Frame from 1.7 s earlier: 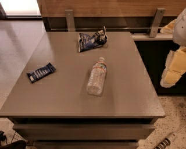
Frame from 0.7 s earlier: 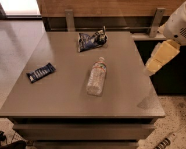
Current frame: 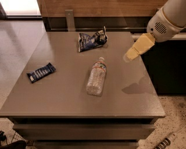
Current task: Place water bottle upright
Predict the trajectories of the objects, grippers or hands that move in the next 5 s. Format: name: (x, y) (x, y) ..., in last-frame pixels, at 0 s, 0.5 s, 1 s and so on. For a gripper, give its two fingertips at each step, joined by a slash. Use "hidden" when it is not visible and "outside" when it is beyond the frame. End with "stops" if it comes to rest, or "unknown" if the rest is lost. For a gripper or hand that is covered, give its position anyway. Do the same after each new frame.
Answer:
robot gripper with yellow fingers: (126, 59)/(157, 35) (118, 54)/(157, 41) (116, 52)/(158, 44) (113, 50)/(156, 46) (107, 47)/(151, 49) (100, 44)/(146, 52) (91, 45)/(138, 55) (83, 49)/(130, 60) (81, 57)/(126, 68) (80, 64)/(123, 76) (84, 69)/(117, 78)

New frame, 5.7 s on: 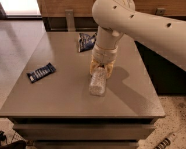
clear plastic water bottle: (99, 77) (100, 75) (102, 69) (110, 54) (118, 38) (125, 25) (122, 25) (116, 28) (112, 35) (110, 44) (109, 50)
robot gripper with yellow fingers: (92, 74)/(108, 77) (92, 72)/(109, 75) (94, 66)/(111, 70) (101, 52)/(118, 55) (108, 37)/(124, 38) (115, 24)/(130, 25) (112, 23)/(126, 22) (106, 26)/(117, 22) (101, 34)/(111, 27) (100, 46)/(109, 36) (101, 54)/(109, 42)

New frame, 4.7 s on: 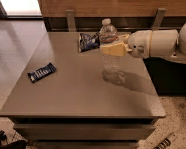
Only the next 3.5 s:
clear plastic water bottle: (110, 47) (109, 52) (106, 56) (104, 60) (103, 62) stops
robot gripper with yellow fingers: (101, 49)/(109, 39) (100, 55)/(108, 44) (98, 59)/(106, 48) (96, 63)/(104, 51) (95, 65)/(103, 54) (94, 67)/(103, 55) stops

